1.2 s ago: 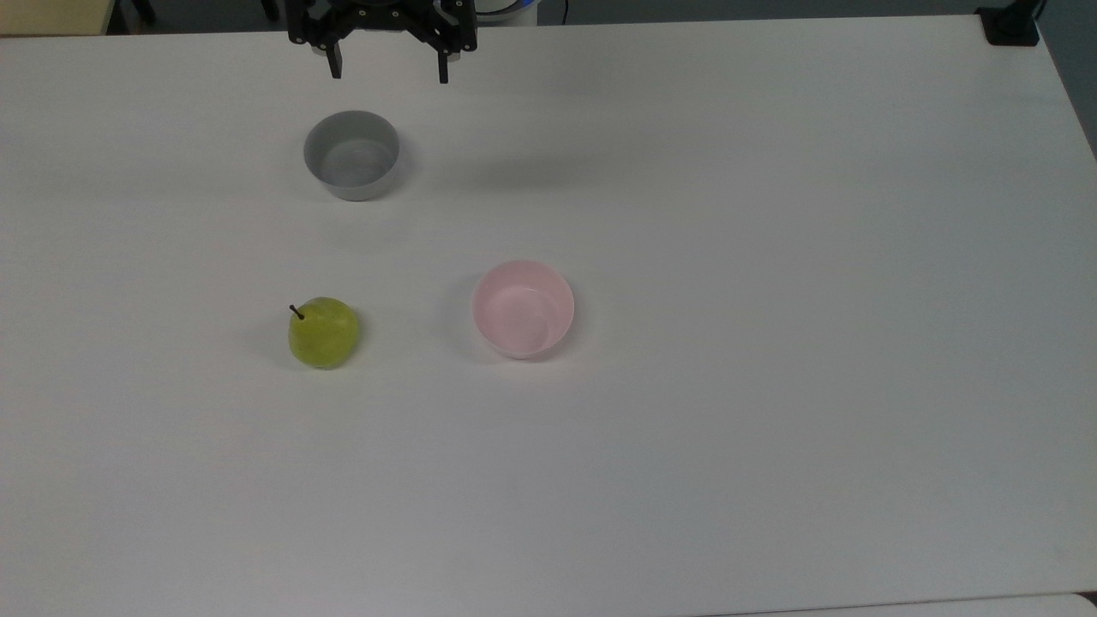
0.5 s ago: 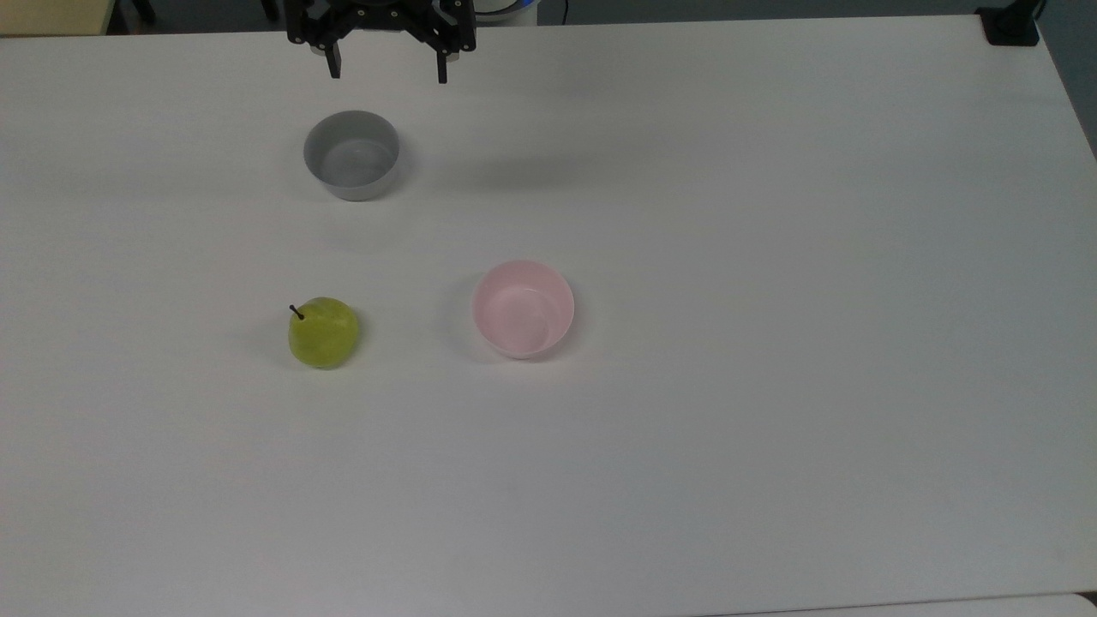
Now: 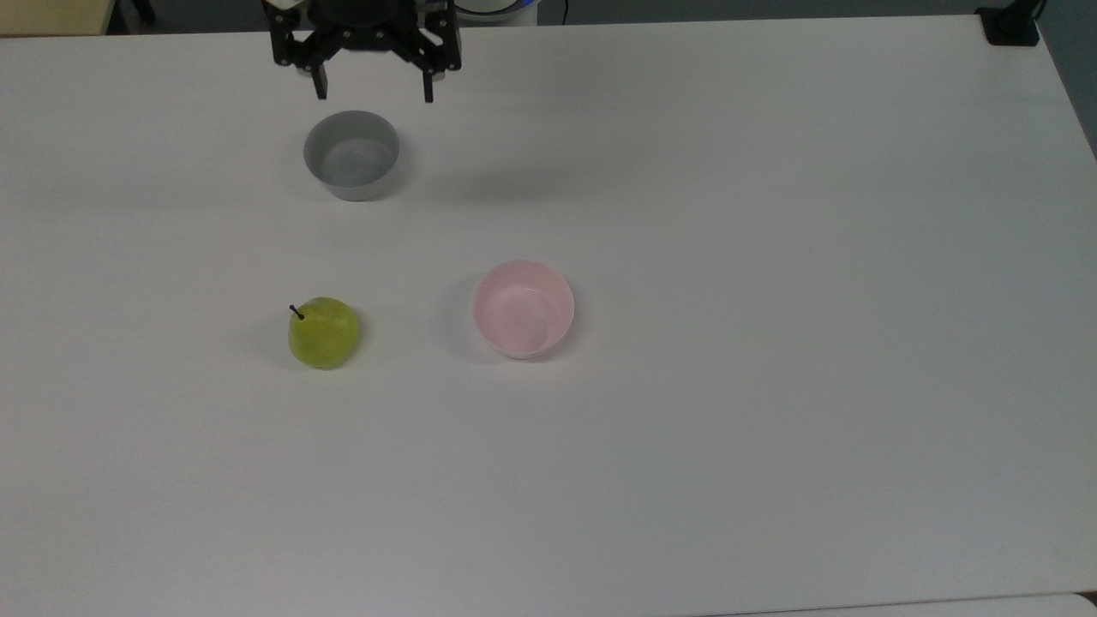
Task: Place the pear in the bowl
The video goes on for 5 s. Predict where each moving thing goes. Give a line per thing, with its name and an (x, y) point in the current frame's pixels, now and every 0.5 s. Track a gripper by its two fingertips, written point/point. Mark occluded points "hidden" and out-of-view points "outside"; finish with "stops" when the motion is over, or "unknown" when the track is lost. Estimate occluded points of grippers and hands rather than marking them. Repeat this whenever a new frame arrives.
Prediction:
green pear: (324, 333) (324, 333) (324, 333) (324, 333) (324, 333) (322, 334) (311, 321) (289, 272) (346, 250) (448, 250) (501, 252)
gripper: (325, 95)/(421, 98) (287, 151)/(380, 154) (273, 231)/(361, 235) (266, 293)/(349, 298) (277, 323)/(356, 328) (289, 330)/(349, 333) (282, 326)/(342, 330) (248, 256)/(315, 262) (283, 241)/(351, 245) (417, 245)/(485, 247) (467, 246)/(533, 246)

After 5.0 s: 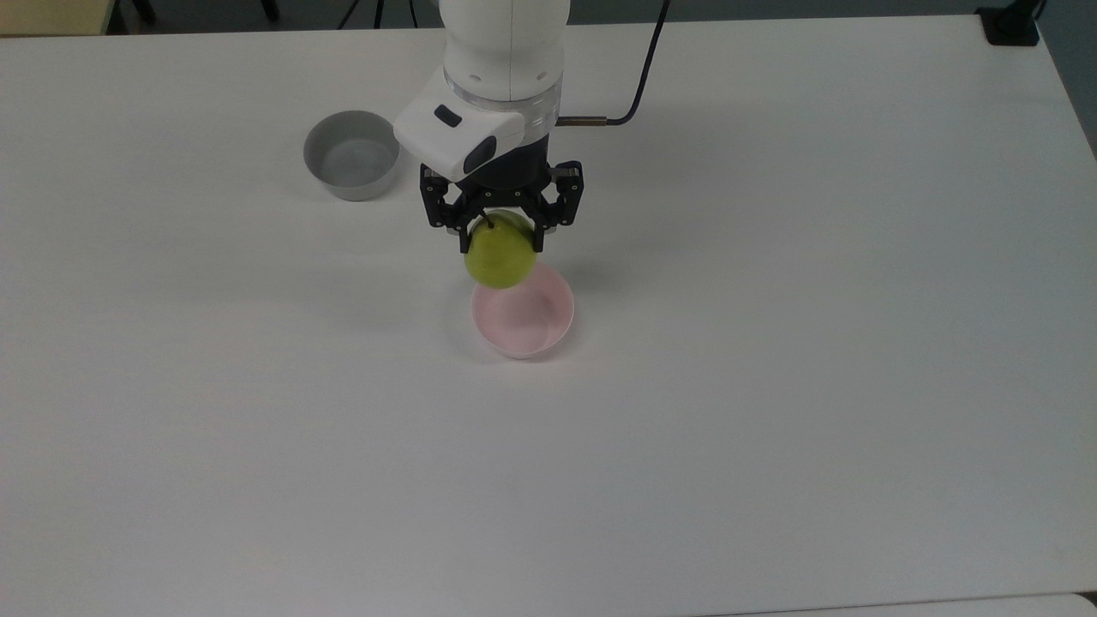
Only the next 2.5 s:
green pear: (500, 250) (517, 278) (520, 302) (523, 313) (535, 308) (535, 308)
gripper: (467, 246)/(533, 246) (486, 275)/(548, 273) (491, 304)/(549, 302) (494, 312)/(553, 310) (487, 306)/(565, 305) (460, 216)/(546, 218)

